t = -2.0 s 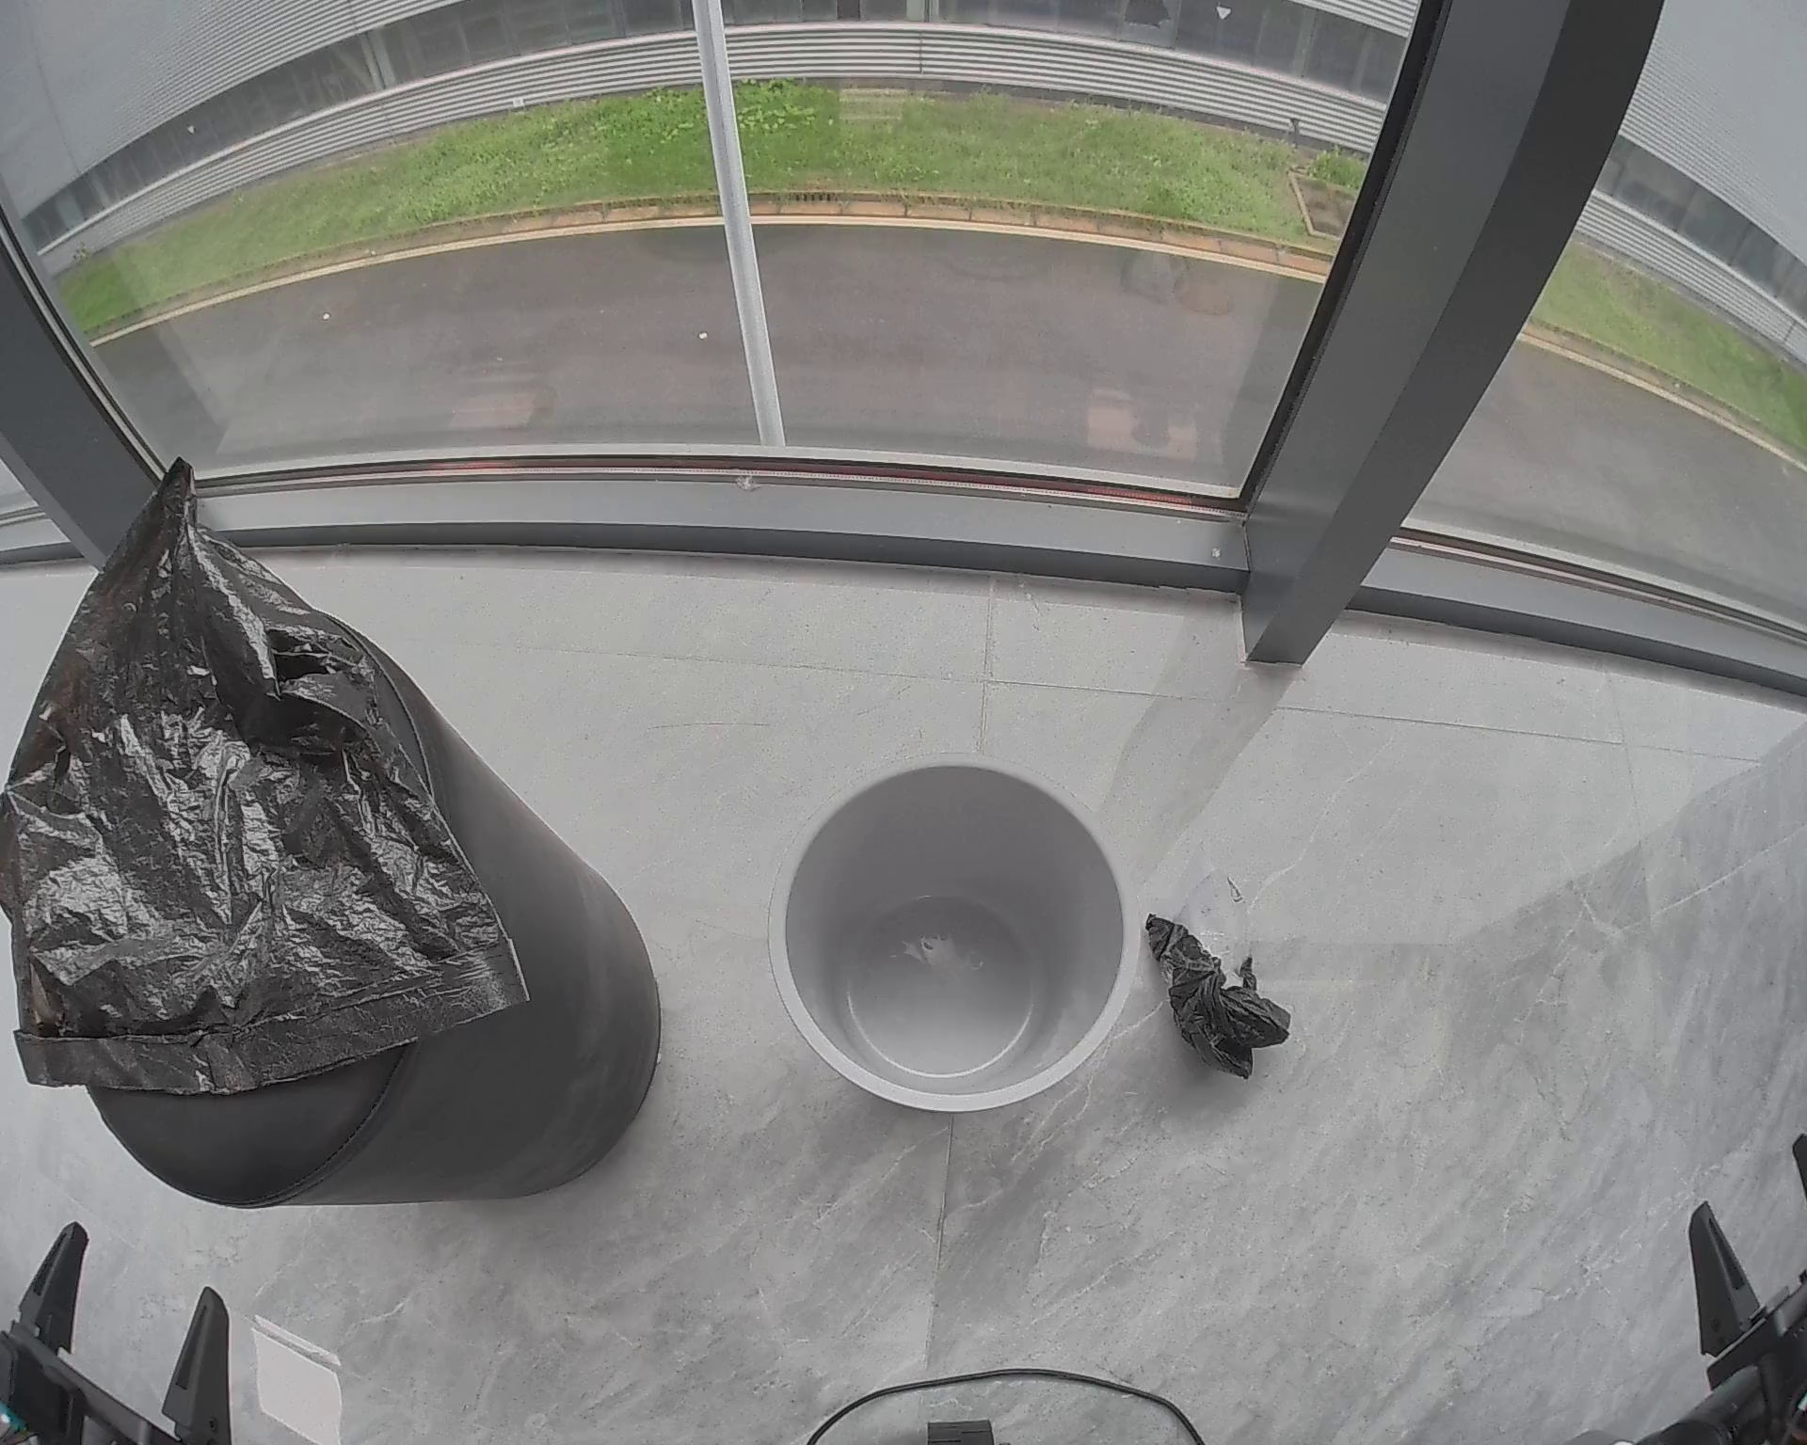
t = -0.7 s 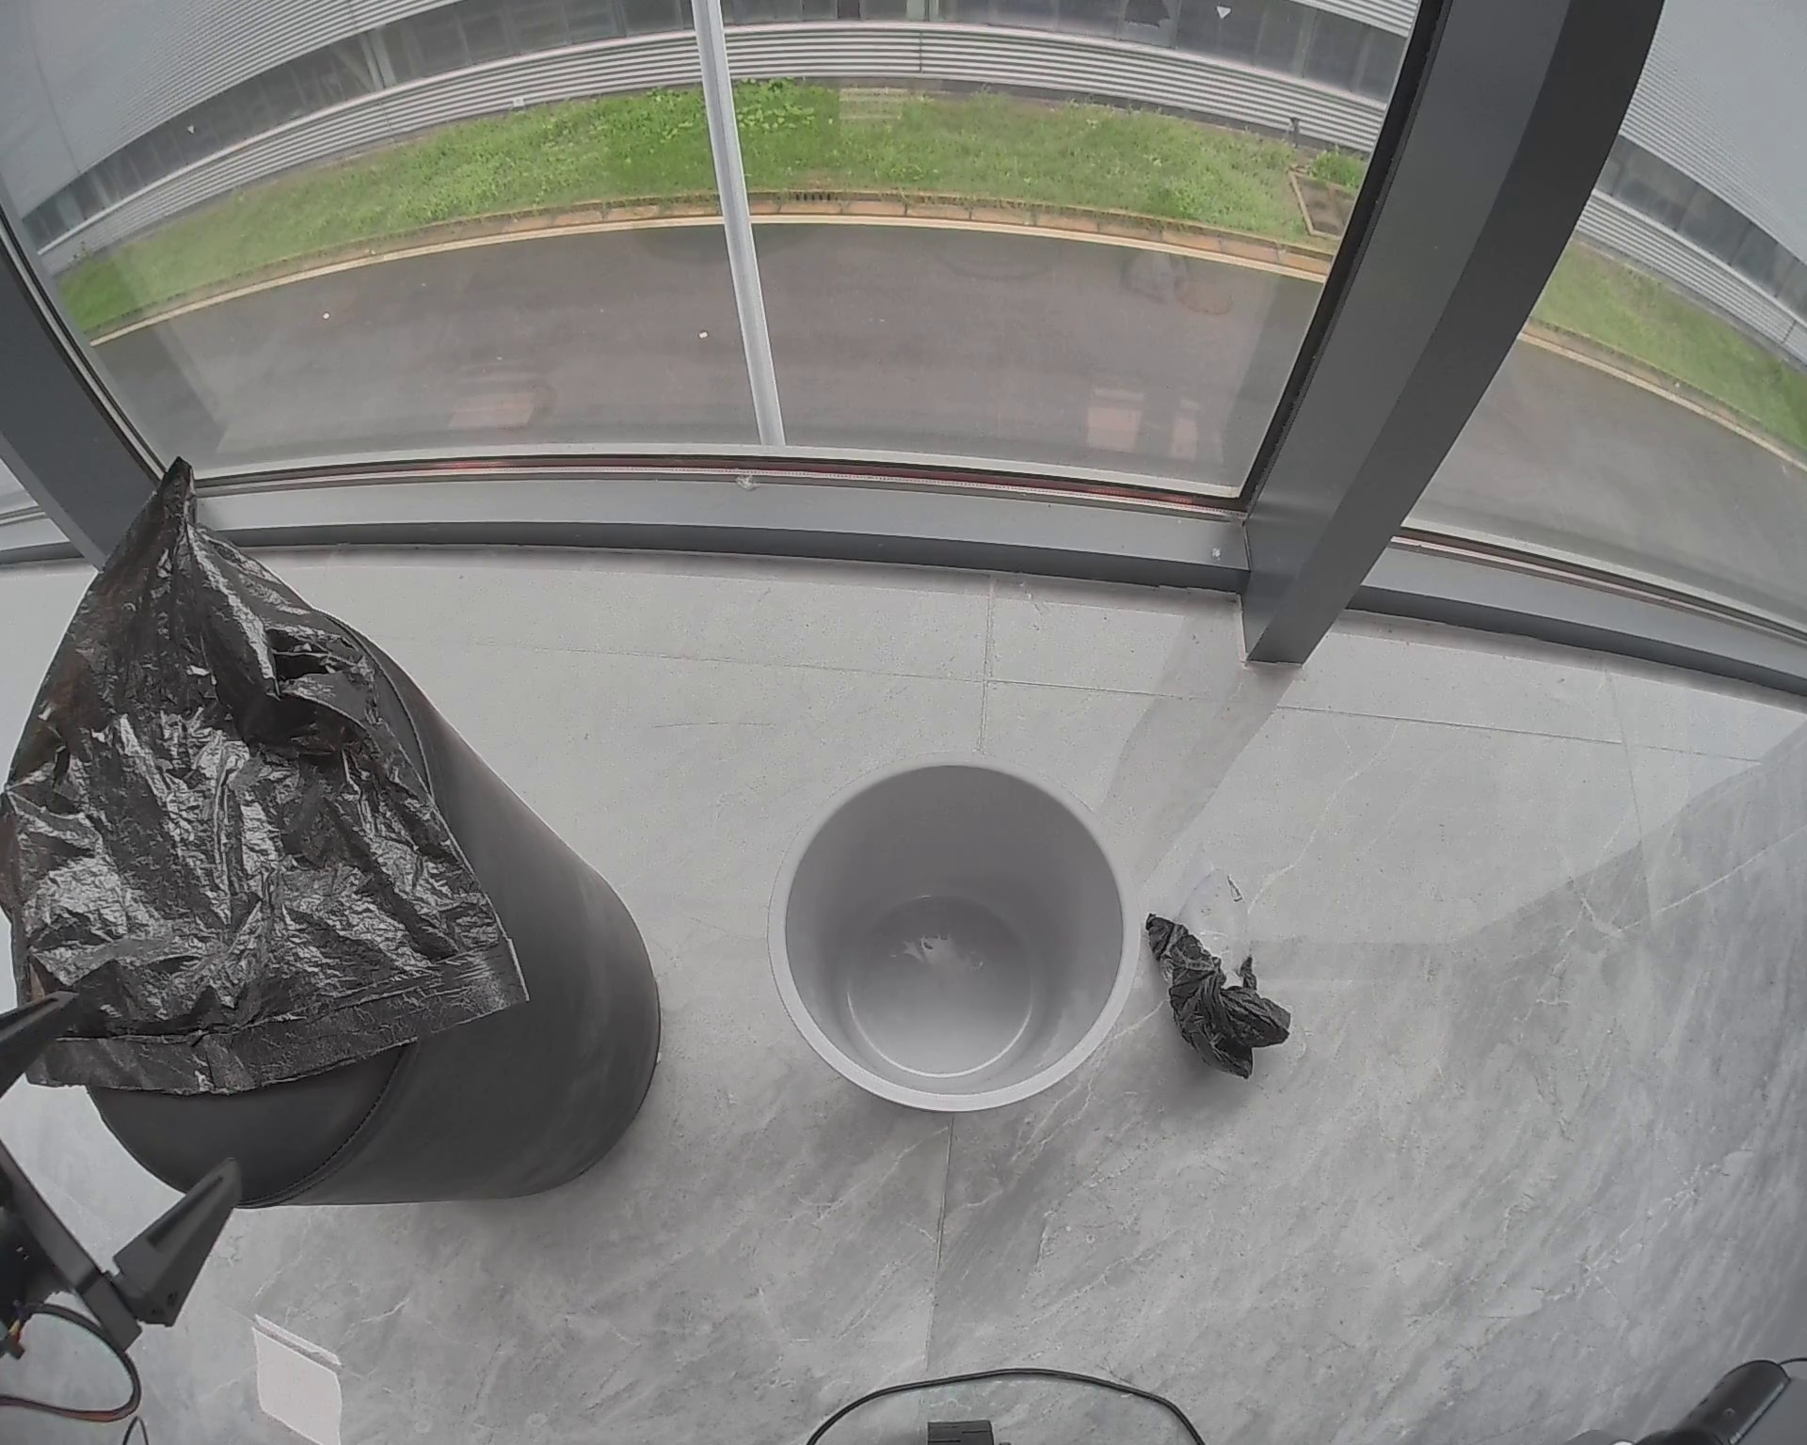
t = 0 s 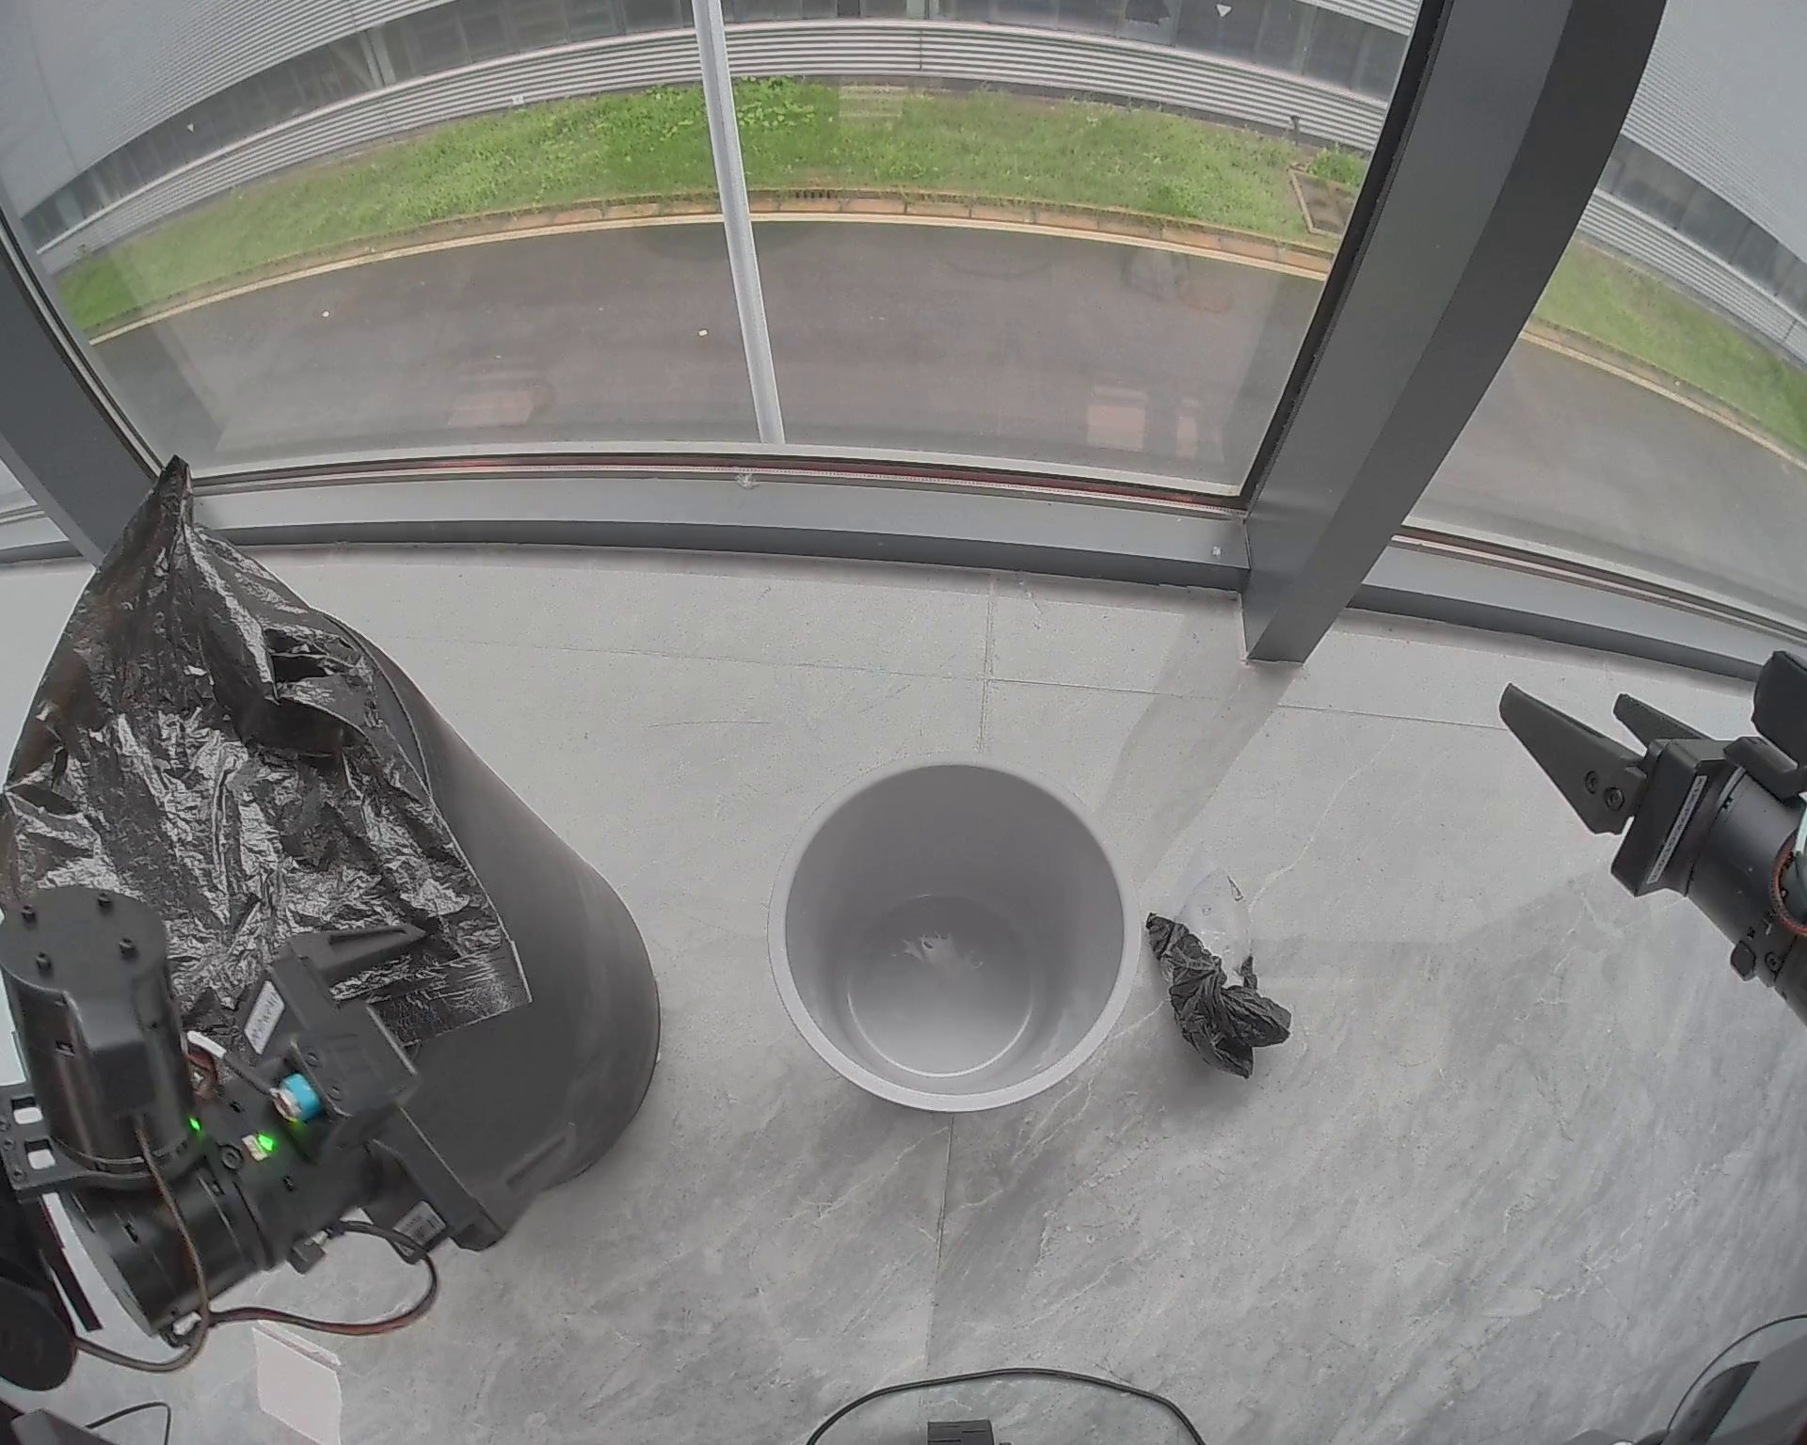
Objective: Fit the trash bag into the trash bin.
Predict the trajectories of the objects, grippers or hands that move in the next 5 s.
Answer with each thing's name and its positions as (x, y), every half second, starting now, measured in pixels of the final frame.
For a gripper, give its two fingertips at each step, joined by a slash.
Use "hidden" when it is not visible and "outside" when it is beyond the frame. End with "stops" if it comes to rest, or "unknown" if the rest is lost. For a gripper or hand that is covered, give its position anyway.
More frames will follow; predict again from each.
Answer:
black plastic trash bag: (231, 841) (231, 841) (231, 841) (231, 836) (229, 825) (242, 797) (281, 743) (320, 688) (513, 542) (680, 436) (783, 411)
robot's left gripper: (429, 949)/(567, 1133) (445, 908)/(600, 1080) (313, 859)/(468, 1030) (317, 843)/(465, 1006) (339, 796)/(494, 946) (409, 851)/(416, 858) (386, 491)/(395, 492) (466, 392)/(473, 387) (671, 208)/(676, 197) (735, 55)/(737, 41) (780, 72)/(781, 57)
robot's right gripper: (1517, 697)/(1623, 707) (1483, 730)/(1594, 734) (1487, 728)/(1597, 732) (1488, 727)/(1599, 732) (1490, 725)/(1600, 731) (1491, 725)/(1600, 733) (1487, 702)/(1600, 707) (1332, 635)/(1474, 625) (1069, 677)/(1255, 645) (904, 861)/(1118, 781) (848, 920)/(1057, 836)

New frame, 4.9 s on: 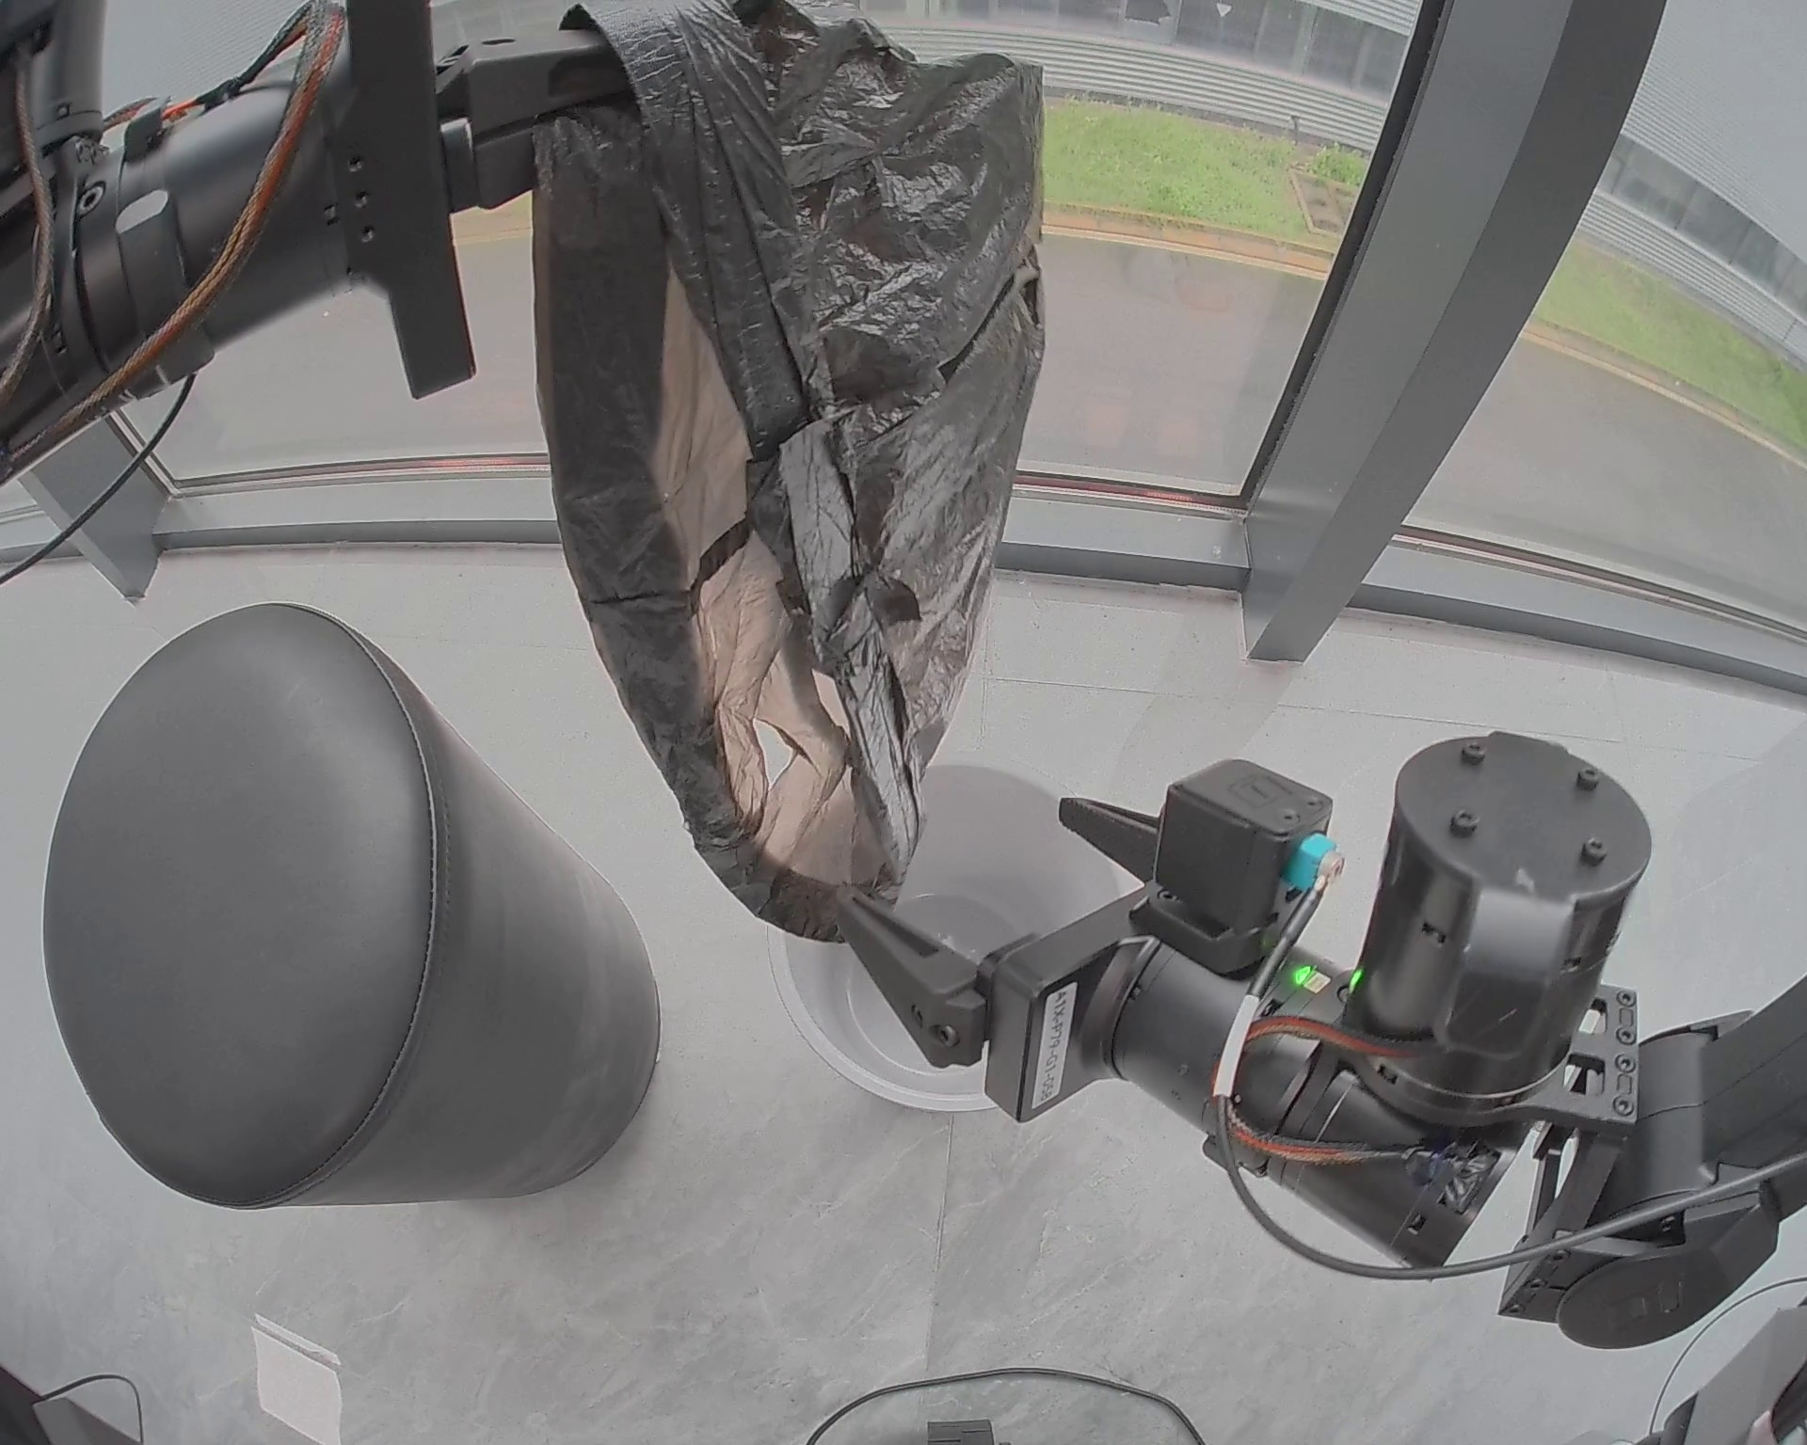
black plastic trash bag: (782, 423) (785, 361) (762, 404) (765, 400) (768, 398) (782, 494) (881, 804) (921, 884) (961, 963) (983, 1025) (976, 1061)
robot's left gripper: (772, 69)/(773, 55) outside (769, 27)/(768, 12) (775, 10)/outside (767, 7)/outside (766, 122)/(766, 105) (762, 606)/(765, 596) (753, 945)/(758, 941) (772, 1079)/(777, 1075) (781, 1135)/(787, 1131) (769, 1184)/(774, 1181)
robot's right gripper: (852, 896)/(1065, 814) (786, 874)/(996, 802) (778, 863)/(987, 798) (748, 853)/(949, 791) (780, 834)/(912, 797) (927, 896)/(935, 891) (1144, 994)/(1150, 988) (1246, 885)/(1252, 884) (1224, 930)/(1229, 929) (1231, 1078)/(1236, 1076) (1225, 1241)/(1231, 1238)

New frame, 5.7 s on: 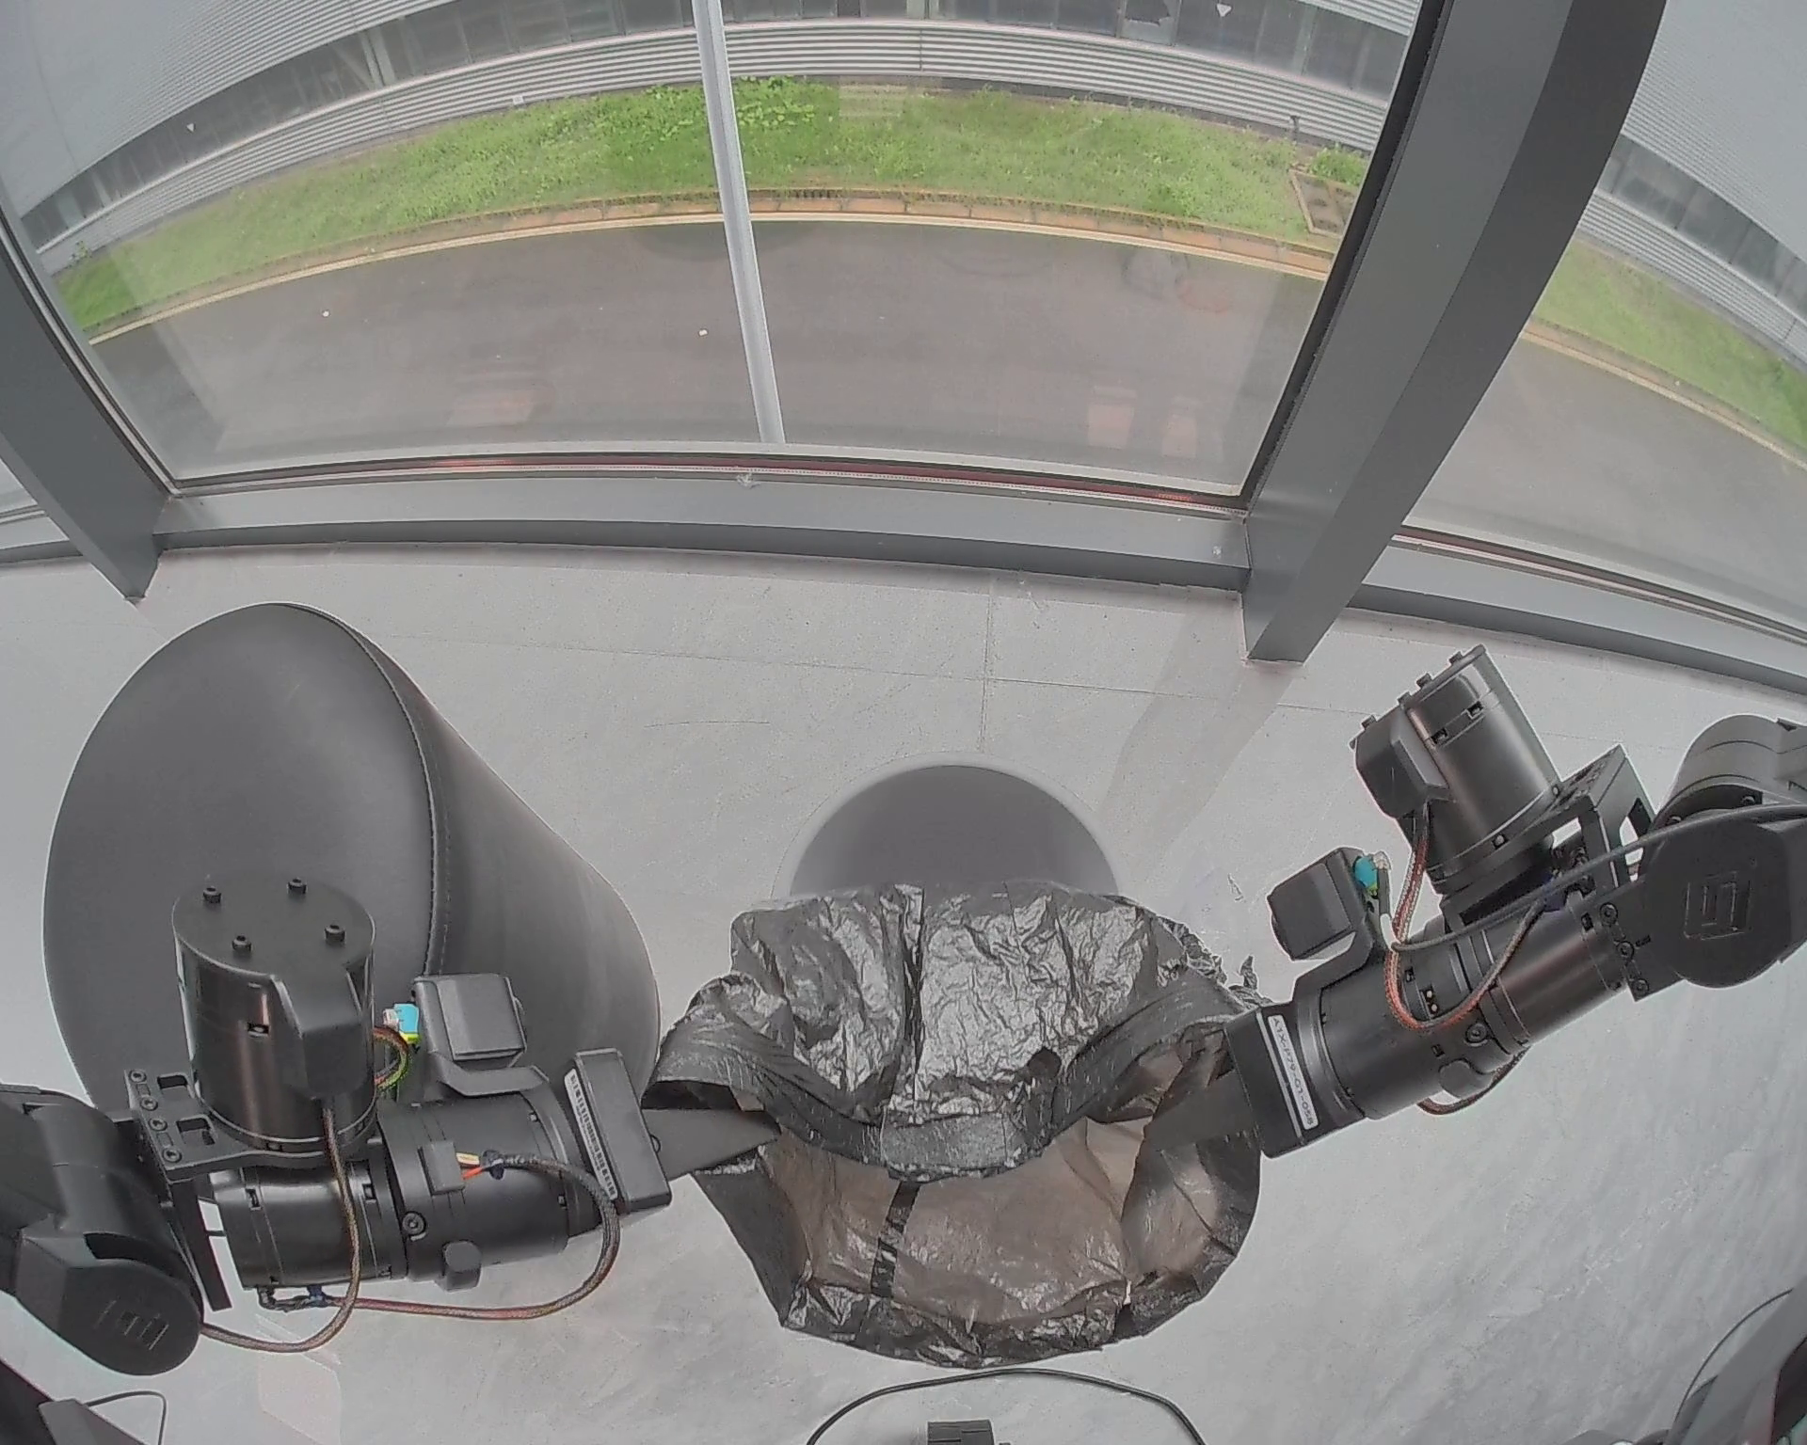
black plastic trash bag: (966, 1112) (957, 979) (903, 923) (875, 906) (875, 926) (915, 956) (947, 965) (957, 960) (929, 945) stops
robot's left gripper: (772, 1138)/(777, 1136) (784, 1000)/(788, 997) (753, 931)/(757, 927) (693, 868)/(696, 864) (700, 879)/(704, 875) (728, 923)/(733, 919) (758, 964)/(762, 961) (762, 951)/(766, 948) (772, 929)/(776, 926) stops
robot's right gripper: (1155, 1137)/(1161, 1136) (1120, 979)/(1125, 978) (1056, 897)/(1060, 897) (1041, 918)/(1045, 918) (1033, 957)/(1038, 957) (1102, 1004)/(1107, 1004) (1166, 1012)/(1170, 1012) (1167, 1005)/(1182, 1004) (1114, 937)/(1216, 919) (954, 898)/(1100, 839) (839, 994)/(980, 916)

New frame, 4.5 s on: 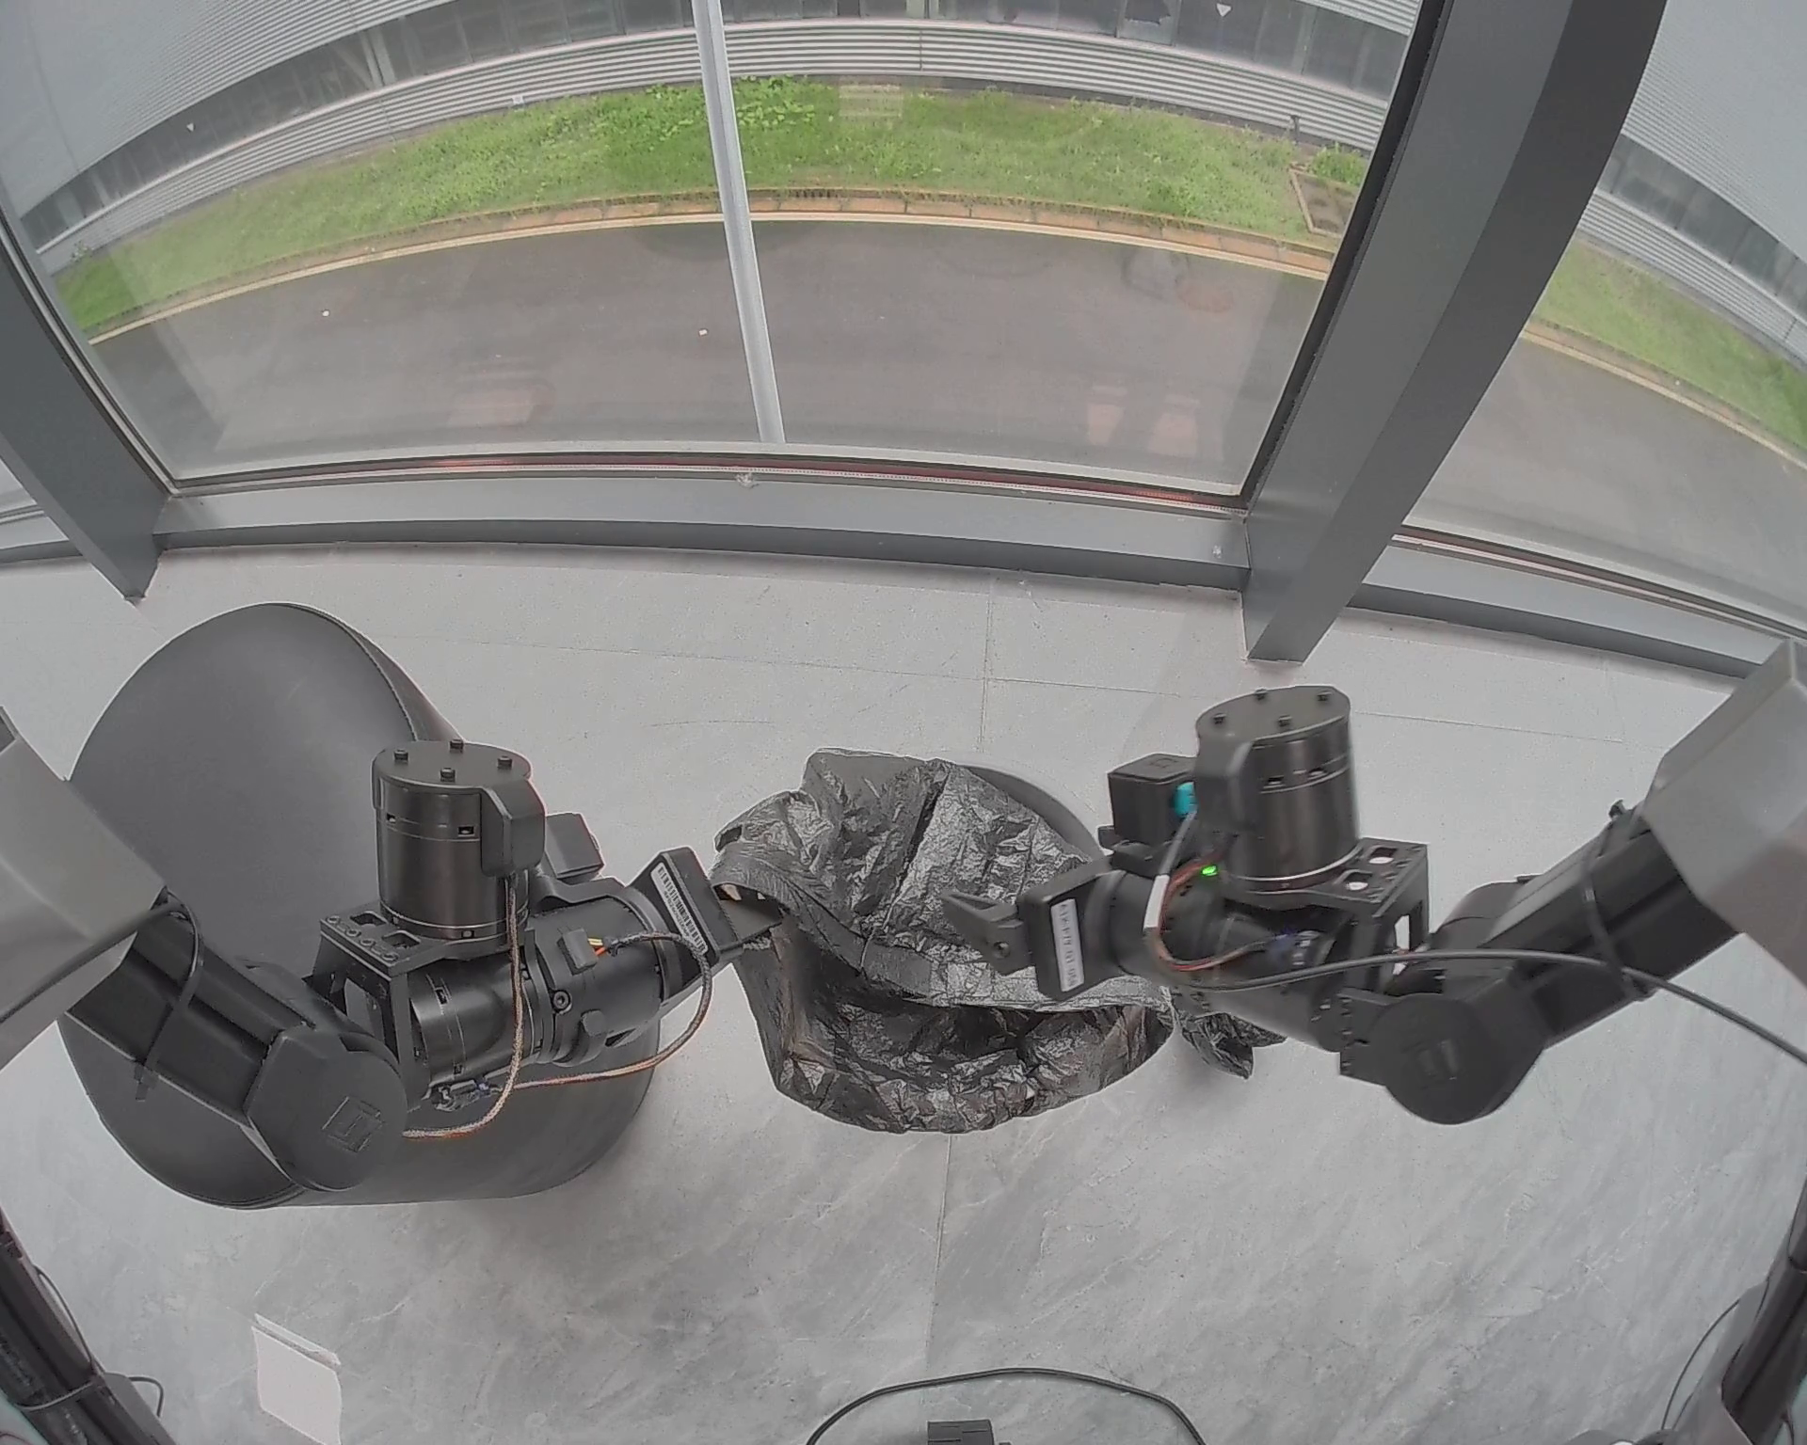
black plastic trash bag: (929, 945) (929, 945) (929, 945) (929, 945) (928, 948) (936, 943) (952, 930) (952, 927) stops
robot's left gripper: (776, 922)/(781, 919) (777, 922)/(781, 918) (777, 921)/(781, 918) (776, 921)/(781, 918) (776, 925)/(781, 921) (745, 999)/(751, 999) (768, 957)/(774, 957) (766, 944)/(771, 943) (712, 1019)/(828, 1035) (690, 917)/(849, 976) (684, 979)/(836, 1042)
robot's right gripper: (954, 898)/(1100, 839) (839, 994)/(980, 916) (841, 987)/(979, 904) (888, 960)/(916, 944) (921, 941)/(927, 937) (1053, 847)/(1060, 843) (1067, 777)/(1073, 774) (1053, 763)/(1060, 761) (1052, 759)/(1059, 757) (1055, 750)/(1062, 748) (1055, 741)/(1063, 739)

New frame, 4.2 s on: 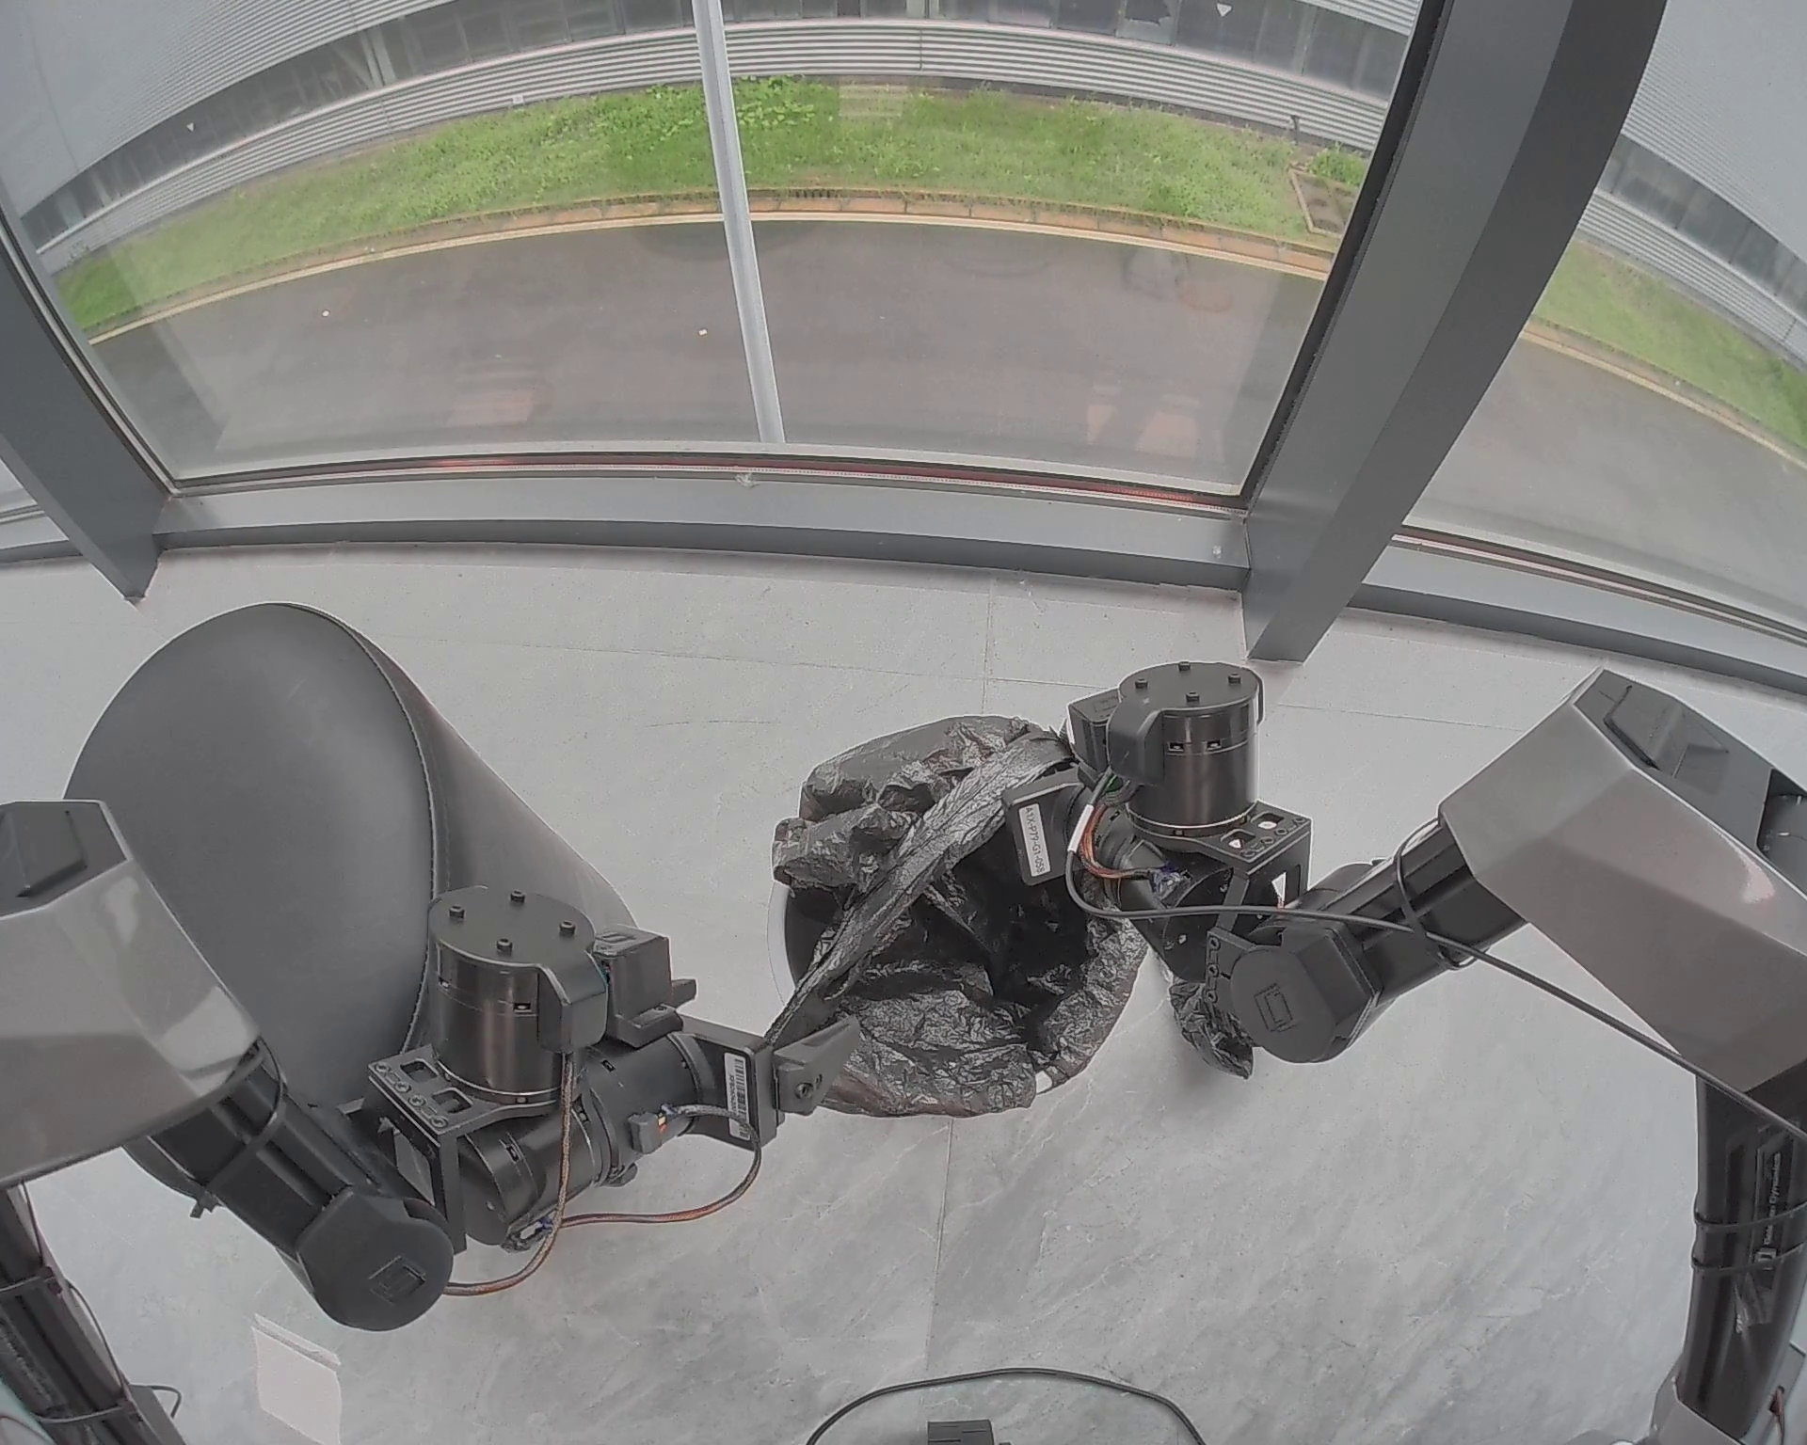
black plastic trash bag: (952, 923) (955, 917) (958, 911) (960, 904) (958, 899) (957, 896) (956, 892) (953, 888) stops
robot's left gripper: (702, 995)/(853, 1034) (682, 945)/(837, 1011) (704, 985)/(856, 1048) (694, 944)/(838, 992) (668, 917)/(811, 955) (661, 886)/(808, 918) (646, 862)/(796, 889) (646, 862)/(794, 886) stops
robot's right gripper: (1053, 756)/(1060, 754) (1055, 744)/(1062, 742) (1057, 742)/(1064, 740) (1055, 720)/(1062, 718) (1052, 712)/(1058, 710) (1041, 708)/(1048, 707) (1041, 713)/(1048, 711) (1029, 698)/(1036, 696) (1032, 683)/(1038, 682) (1000, 709)/(1059, 692) (946, 724)/(1089, 681)

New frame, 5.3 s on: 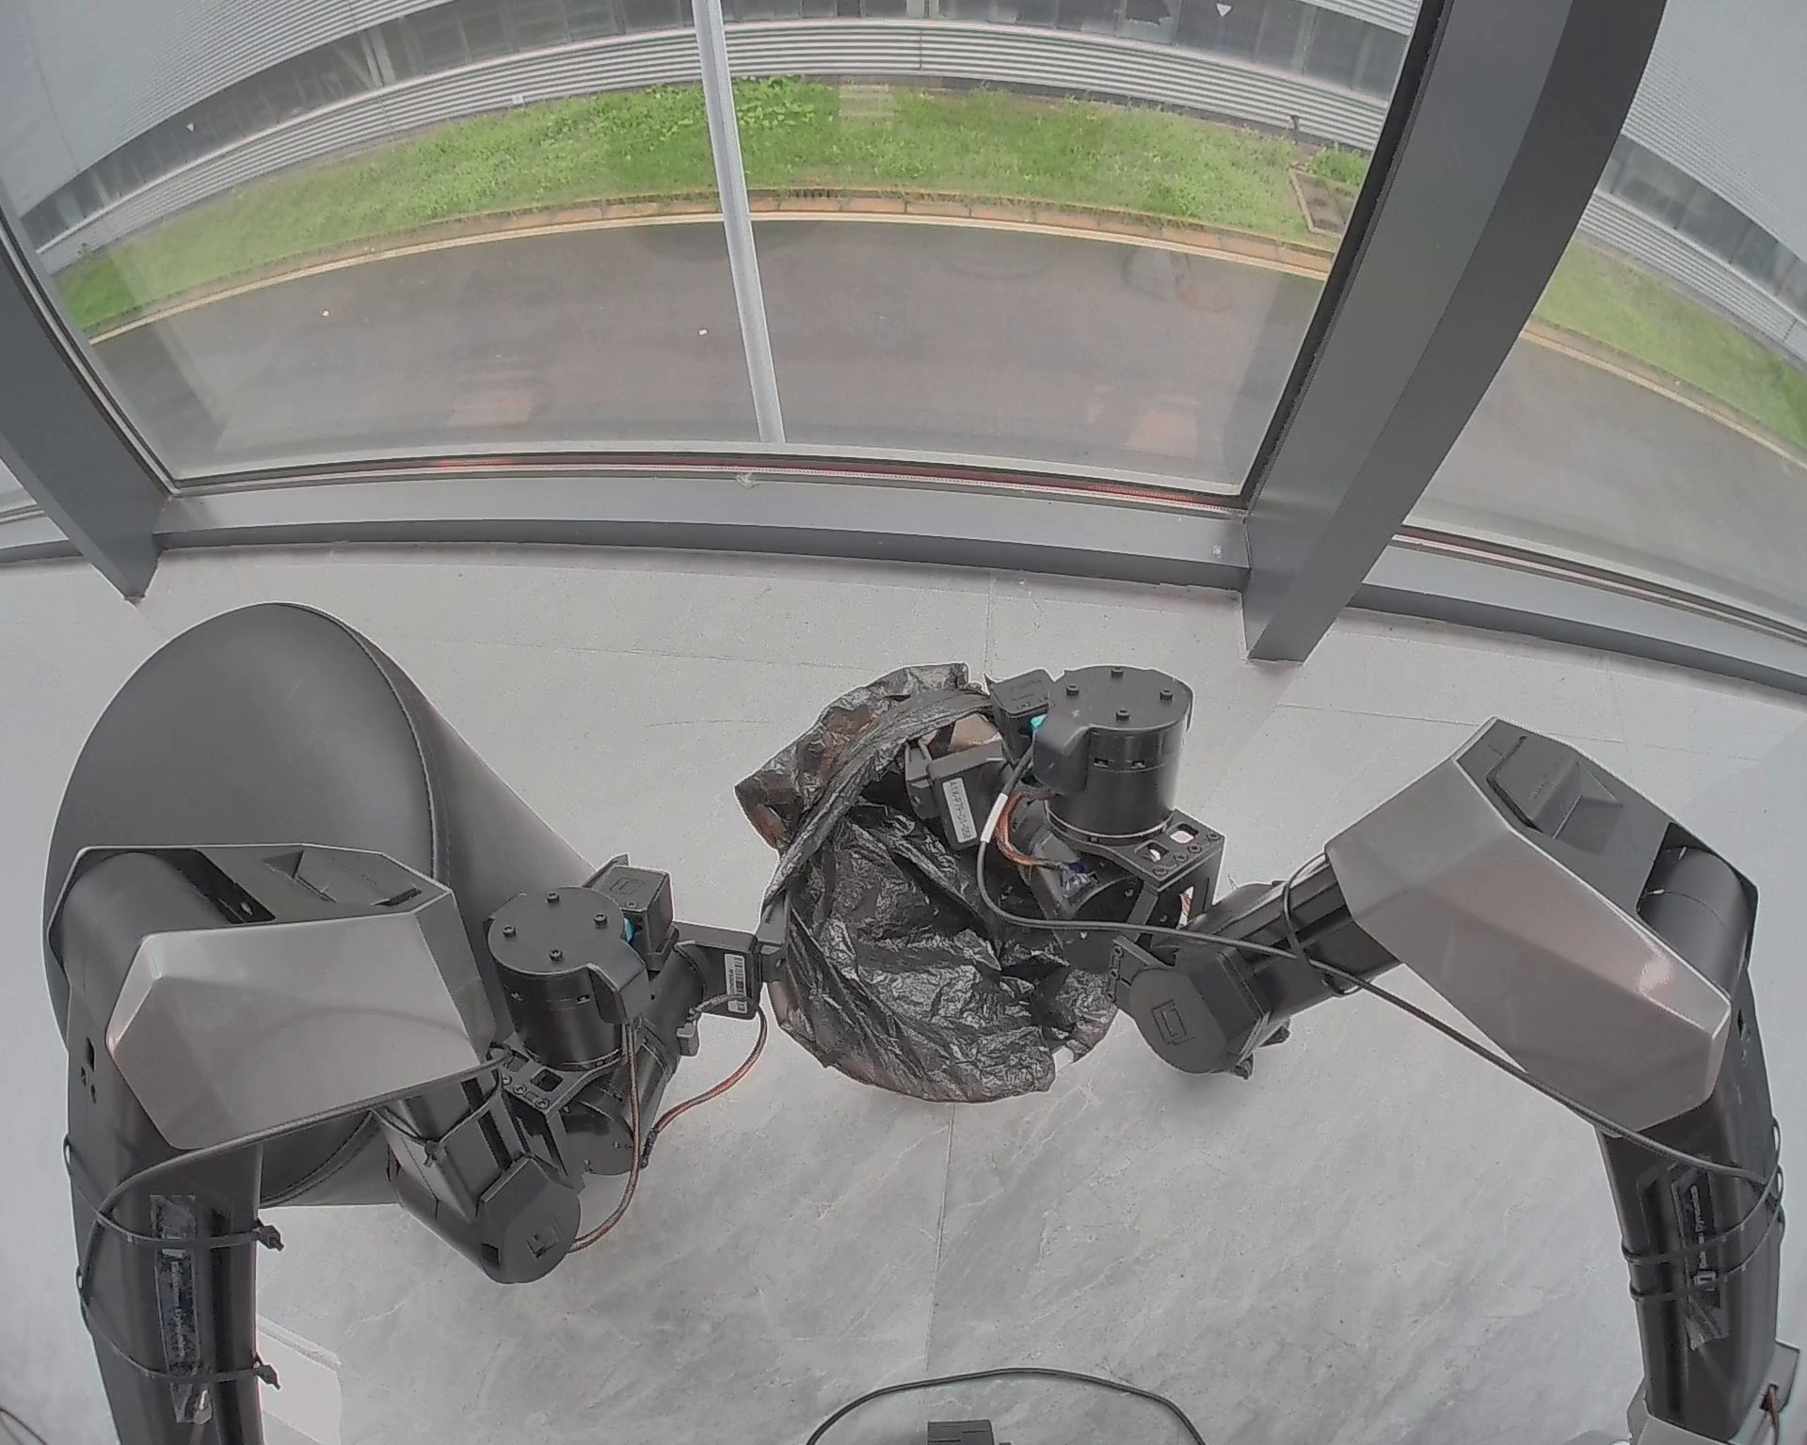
robot's left gripper: (636, 868)/(782, 892) (623, 861)/(767, 881) (622, 879)/(760, 898) (620, 897)/(755, 915) (645, 895)/(788, 912) (673, 901)/(822, 922) (670, 874)/(825, 892) (683, 836)/(826, 853) (688, 810)/(826, 824) (649, 795)/(781, 801) (629, 821)/(756, 827)
robot's right gripper: (919, 730)/(1064, 682) (888, 660)/(1032, 618) (902, 699)/(1037, 658) (909, 697)/(1040, 658) (902, 678)/(1037, 639) (892, 751)/(1027, 701) (914, 722)/(1063, 670) (1028, 635)/(1184, 608) (1061, 635)/(1215, 613) (1066, 638)/(1219, 619) (1065, 648)/(1218, 629)

